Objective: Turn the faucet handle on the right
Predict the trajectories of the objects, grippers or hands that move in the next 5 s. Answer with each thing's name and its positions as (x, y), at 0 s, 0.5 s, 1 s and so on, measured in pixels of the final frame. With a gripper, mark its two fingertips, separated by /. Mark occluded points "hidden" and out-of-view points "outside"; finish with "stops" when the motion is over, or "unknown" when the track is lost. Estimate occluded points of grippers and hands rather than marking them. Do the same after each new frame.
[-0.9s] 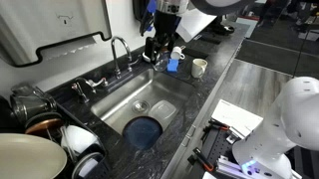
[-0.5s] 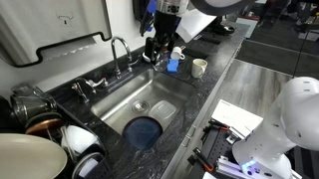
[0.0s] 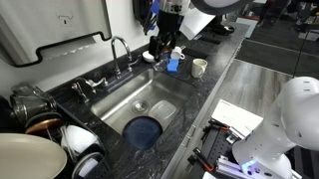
gripper: (171, 47)/(157, 59) (172, 41)/(165, 53) (167, 41)/(168, 53) (165, 41)/(166, 53) (158, 38)/(163, 51) (146, 37)/(154, 49) (146, 41)/(154, 51) (143, 42)/(150, 52) (140, 43)/(147, 53) (140, 47)/(146, 56) (140, 50)/(145, 58)

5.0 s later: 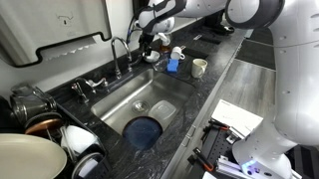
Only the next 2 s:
gripper: (140, 50)/(145, 58) (141, 57)/(146, 63) (146, 63)/(153, 65) (148, 64)/(156, 65) (145, 60)/(151, 63)

